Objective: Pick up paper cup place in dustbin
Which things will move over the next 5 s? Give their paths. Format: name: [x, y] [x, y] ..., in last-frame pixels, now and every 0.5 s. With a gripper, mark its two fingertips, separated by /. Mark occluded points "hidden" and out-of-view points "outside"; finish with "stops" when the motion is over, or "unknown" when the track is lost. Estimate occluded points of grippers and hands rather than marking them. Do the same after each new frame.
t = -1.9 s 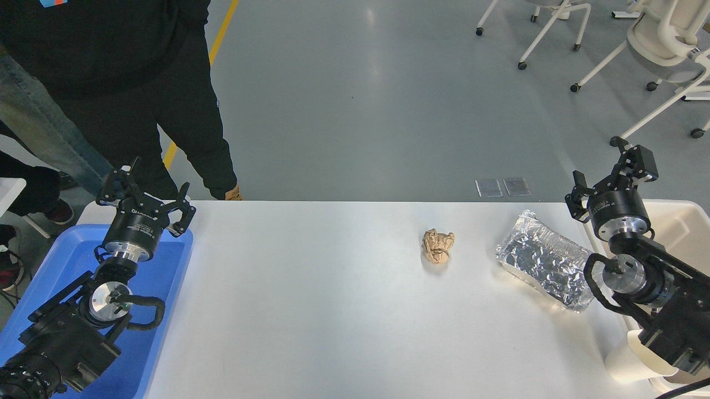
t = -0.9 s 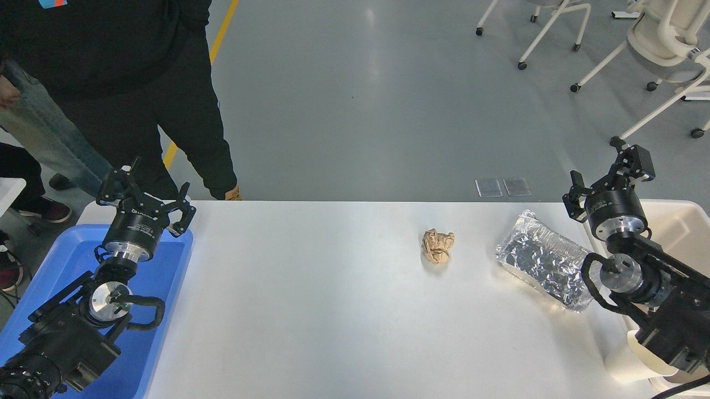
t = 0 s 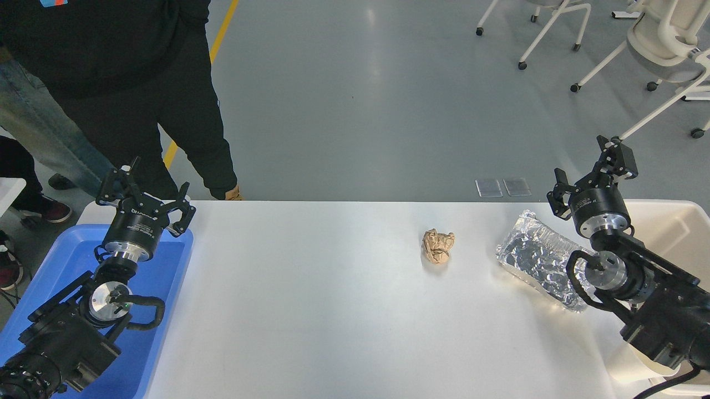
robot's right gripper: [597, 142]/[558, 171] [589, 139]/[553, 170] [555, 148]/[550, 188] [579, 157]/[604, 193] [578, 123]/[615, 158] [556, 157]/[610, 180] [583, 214]/[645, 225] [598, 215]/[657, 241] [639, 284]/[702, 305] [667, 337]/outside [660, 349]/outside

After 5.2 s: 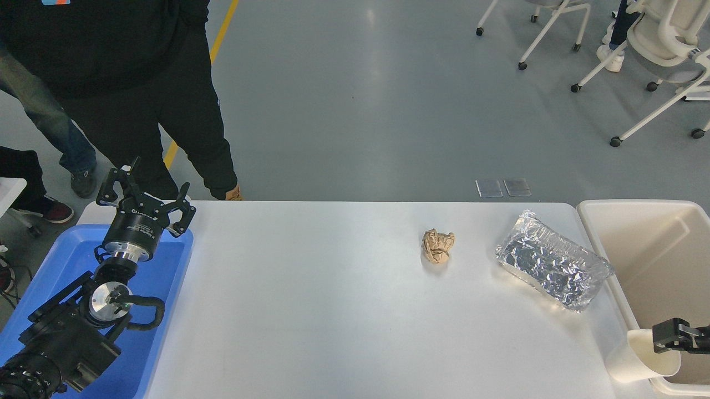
white paper cup: [643, 357] [643, 357] [642, 354] [645, 334] [659, 298] [651, 146] [679, 132] hidden hidden hidden [692, 320]
robot's right gripper: [659, 350]/outside [659, 358]/[688, 368] [664, 358]/[664, 358] [663, 346]/[663, 346] [680, 251]/[680, 251] [675, 151]/[675, 151] [693, 139]/[693, 139] outside outside outside [703, 307]/outside

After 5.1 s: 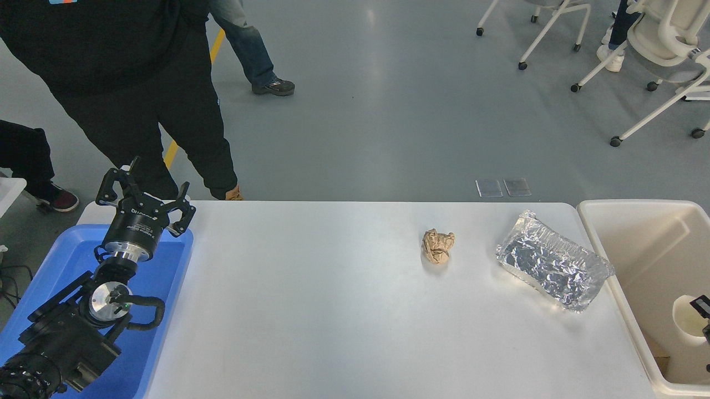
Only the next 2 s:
robot's right gripper: [702, 308]/outside [682, 275]/outside [618, 174]/[659, 203] [535, 148]/[581, 173] [504, 148]/[556, 165]

